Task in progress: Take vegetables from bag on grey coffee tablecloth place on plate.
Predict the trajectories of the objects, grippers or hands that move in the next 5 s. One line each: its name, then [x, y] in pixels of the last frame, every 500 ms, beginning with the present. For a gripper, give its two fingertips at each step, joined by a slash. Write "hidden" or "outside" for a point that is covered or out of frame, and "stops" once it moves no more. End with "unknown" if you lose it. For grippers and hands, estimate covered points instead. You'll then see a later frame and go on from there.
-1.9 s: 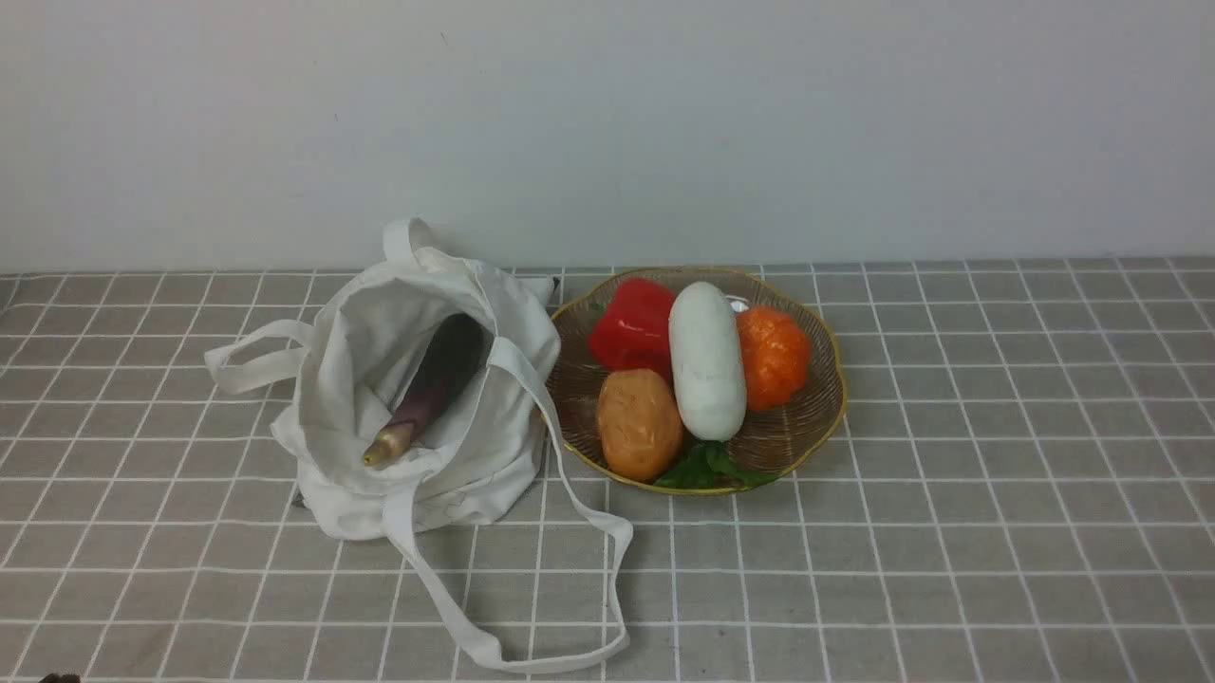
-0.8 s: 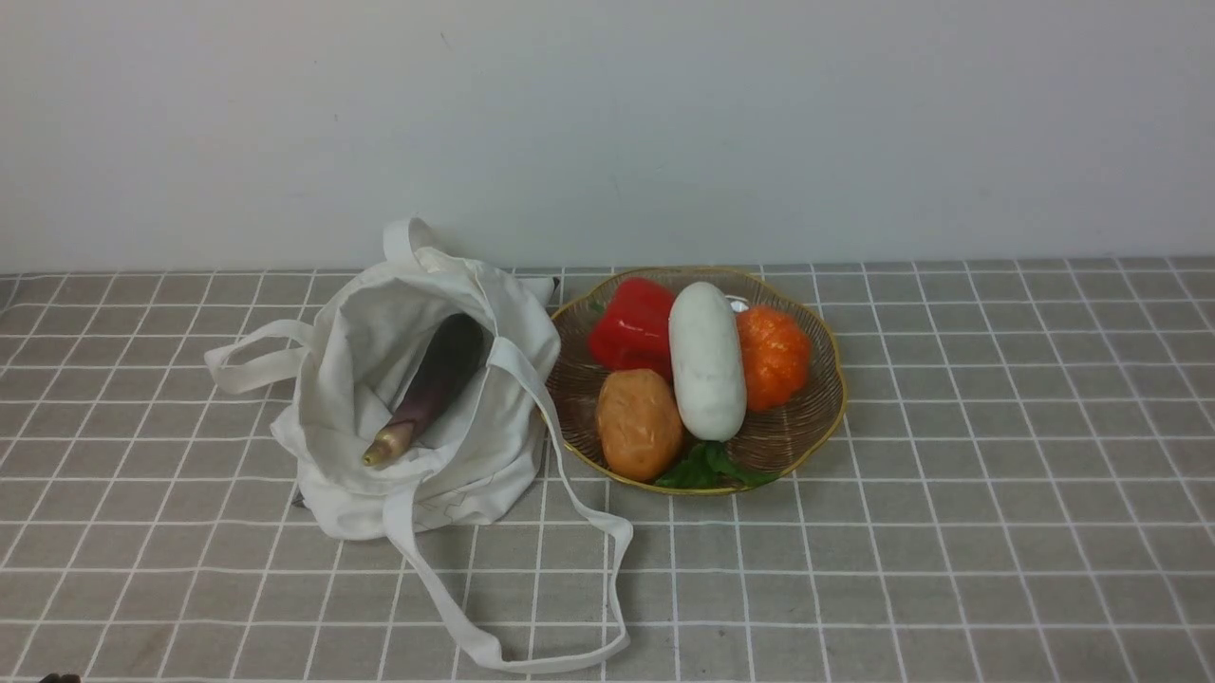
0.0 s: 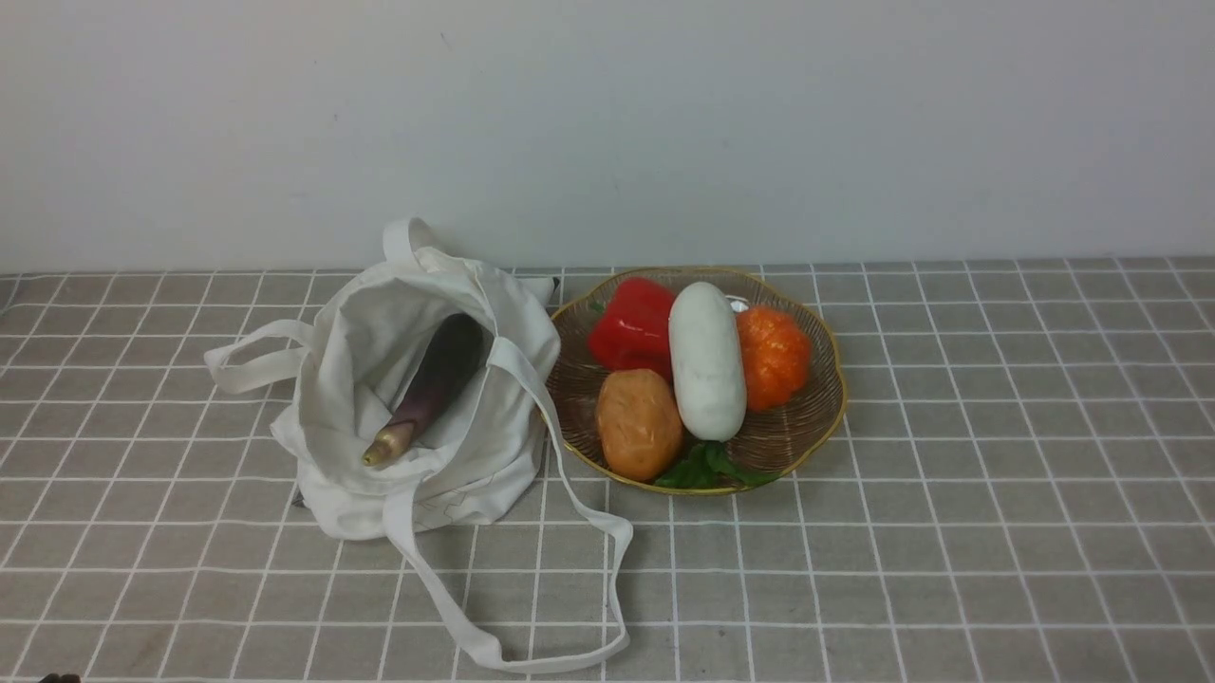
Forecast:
purple eggplant: [429, 385] [429, 385] [429, 385] [429, 385] [429, 385] [429, 385] [434, 384] [429, 387] [378, 338] [380, 285] [552, 291]
robot's left gripper: outside outside [218, 669]/[218, 669] [248, 590]/[248, 590] [406, 421]/[412, 422] [411, 370]/[459, 380] [422, 388]/[471, 401] [426, 396]/[446, 402] [374, 351]/[398, 358] [370, 302]/[399, 308] [649, 289]/[675, 295]

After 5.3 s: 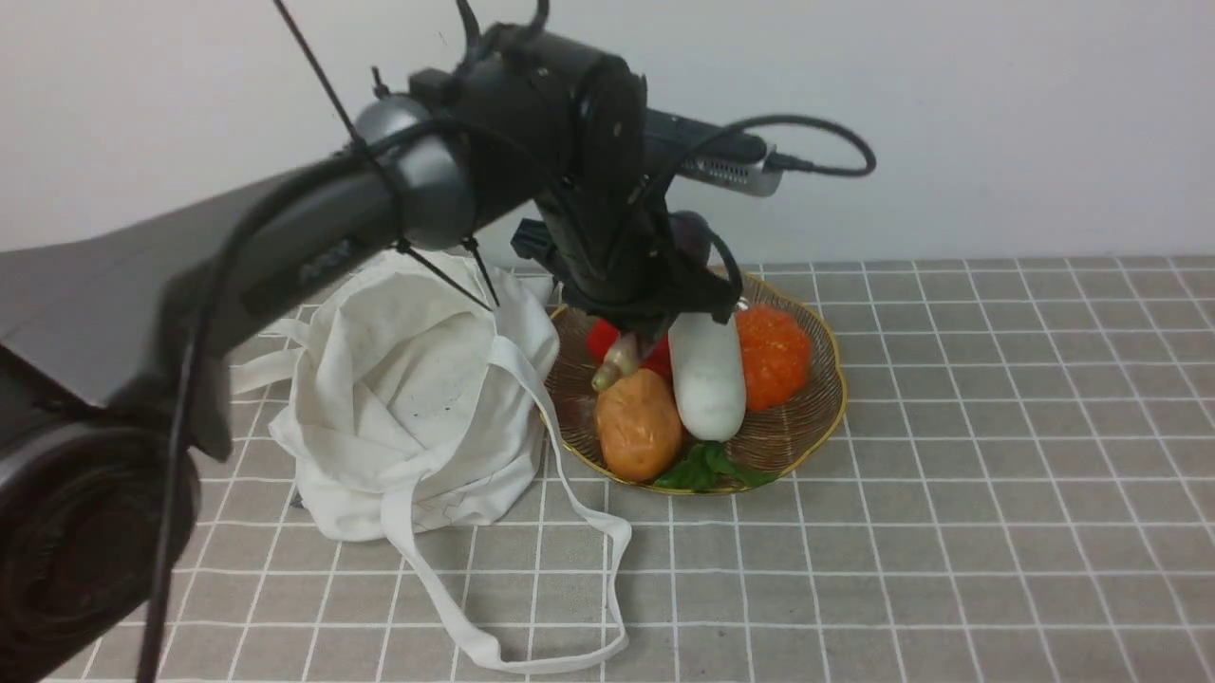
purple eggplant: [655, 294] [627, 317] stops
robot's left gripper: [652, 309]/[675, 316] [626, 323]/[648, 331] [612, 306]/[692, 336] [582, 198]/[603, 206] [396, 74]/[396, 74] [67, 595]/[67, 595] [34, 671]/[34, 671] [39, 660]/[39, 660] [120, 640]/[120, 640] [83, 674]/[83, 674] outside

